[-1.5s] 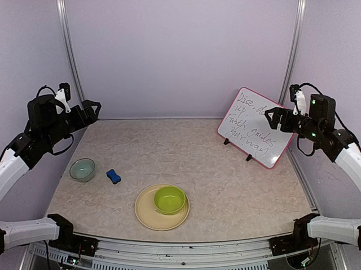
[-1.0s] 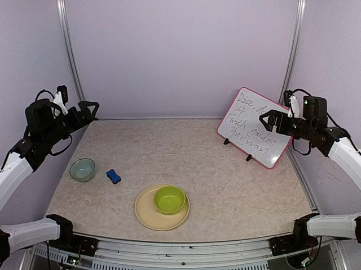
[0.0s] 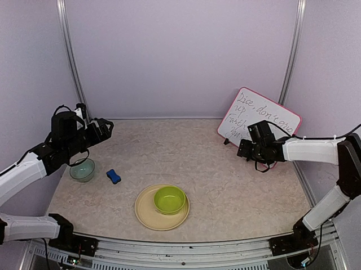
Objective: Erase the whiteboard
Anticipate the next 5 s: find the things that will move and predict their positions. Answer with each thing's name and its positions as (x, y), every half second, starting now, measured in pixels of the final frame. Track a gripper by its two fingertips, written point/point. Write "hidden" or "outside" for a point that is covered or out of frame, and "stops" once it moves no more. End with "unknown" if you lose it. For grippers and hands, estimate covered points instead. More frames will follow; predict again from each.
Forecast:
pink-framed whiteboard: (258, 127) (258, 127) (258, 127) (258, 127) (258, 126) (257, 126) (239, 126) (210, 131) (199, 134) stops
robot's left gripper: (95, 133)/(112, 124) (95, 135)/(112, 127) (94, 135)/(112, 127) (94, 136)/(112, 128) (94, 138)/(112, 130) (94, 139)/(111, 130) (93, 139)/(110, 130) (92, 147)/(109, 136) (93, 154)/(110, 142) (97, 162)/(114, 149) (102, 171)/(120, 159)
robot's right gripper: (240, 148)/(256, 154) (243, 155)/(255, 161) (244, 155)/(254, 160) (243, 153)/(252, 158) (248, 157)/(251, 158) (248, 157)/(250, 158) (235, 160)/(237, 161) (210, 167)/(213, 168) (197, 172)/(205, 172) (190, 160)/(210, 160) (222, 139)/(242, 138)

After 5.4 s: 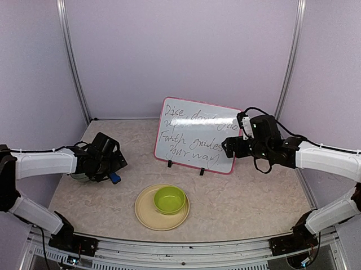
blue eraser: (113, 177) (113, 177) (113, 177) (113, 177) (113, 177) hidden (128, 147) (133, 138) (137, 138) (134, 135) (132, 135)
robot's left gripper: (105, 173)/(123, 161) (106, 175)/(120, 165) (108, 181)/(121, 173) (109, 180)/(118, 173) (111, 179)/(116, 175) (115, 174)/(120, 171) (125, 150)/(130, 148) (133, 139)/(137, 139) (136, 139)/(140, 138) (135, 136)/(138, 136) (132, 137)/(135, 136)
robot's right gripper: (223, 144)/(244, 141) (226, 141)/(247, 139) (228, 144)/(247, 142) (228, 144)/(248, 142) (229, 146)/(248, 144) (229, 146)/(249, 143) (232, 144)/(252, 142) (237, 137)/(257, 136) (218, 154)/(239, 152) (203, 160)/(224, 160) (196, 167)/(215, 168)

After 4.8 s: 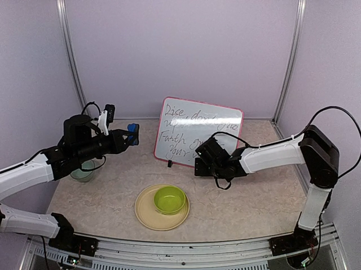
pink-framed whiteboard: (198, 134) (198, 134) (198, 134) (197, 135) (193, 138) (188, 141) (188, 141) (188, 141) (187, 142) (186, 144) (184, 144)
blue eraser: (133, 134) (131, 137) (128, 139) (127, 139) (127, 139) (129, 136) (133, 132) (139, 124) stops
robot's left gripper: (132, 135)/(136, 135) (131, 137)/(134, 137) (127, 139)/(131, 138) (125, 139)/(129, 139) (126, 141)/(130, 140) (127, 137)/(131, 136) (134, 131)/(138, 130) (138, 125)/(142, 124) stops
robot's right gripper: (197, 165)/(217, 166) (195, 169)/(212, 171) (197, 169)/(209, 171) (202, 170)/(204, 171) (197, 176)/(199, 176) (191, 175)/(206, 176) (226, 137)/(240, 136) (230, 136)/(240, 135) (222, 146)/(226, 145) (223, 154)/(225, 153) (216, 147)/(218, 147)

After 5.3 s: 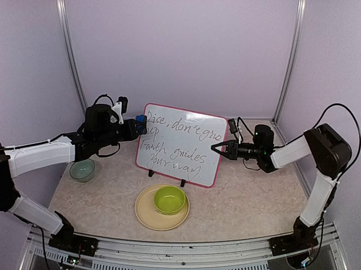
blue eraser: (141, 125) (138, 118) (141, 113) (143, 114) (145, 122) (145, 126) (147, 119) (144, 133) (150, 113) (146, 132) (149, 123)
robot's left gripper: (139, 125)/(144, 125) (137, 118)/(141, 117) (142, 117)/(146, 116) (142, 115)/(146, 114) (144, 123)/(148, 123) (144, 127)/(148, 127) (147, 117)/(151, 116) (142, 138)/(146, 138) (149, 112)/(153, 112) (144, 138)/(148, 138) (148, 124)/(152, 124)
robot's right gripper: (212, 148)/(212, 148) (208, 151)/(208, 151) (206, 151)/(207, 151) (206, 150)/(207, 150) (206, 150)/(207, 150) (206, 150)/(206, 150) stops

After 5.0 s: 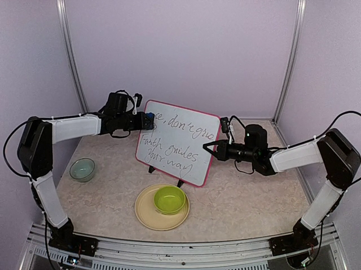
blue eraser: (149, 121) (146, 142) (149, 129) (150, 124) (151, 119) (151, 114) (152, 128) (154, 123) (151, 137) (154, 121) (153, 129)
robot's left gripper: (148, 123)/(152, 122) (144, 143)/(148, 142) (148, 130)/(152, 130) (150, 122)/(154, 122) (146, 137)/(150, 136) (150, 115)/(154, 114) (149, 138)/(153, 137) (152, 123)/(156, 123) (150, 137)/(153, 137) (152, 127)/(156, 127) (152, 126)/(156, 126)

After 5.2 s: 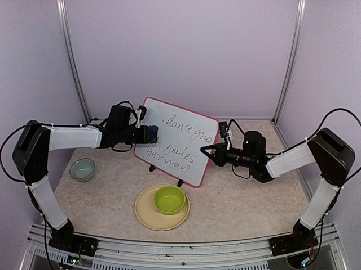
blue eraser: (152, 134) (156, 120) (156, 127) (155, 146) (157, 135) (159, 129) (160, 128) (161, 125) (162, 129) (163, 127) (161, 137)
robot's left gripper: (152, 135)/(155, 135) (154, 123)/(158, 123) (157, 130)/(161, 130) (153, 147)/(157, 146) (158, 124)/(162, 123) (157, 135)/(160, 135) (159, 123)/(163, 123) (160, 131)/(164, 131) (161, 128)/(165, 128) (161, 131)/(165, 131) (161, 133)/(165, 133)

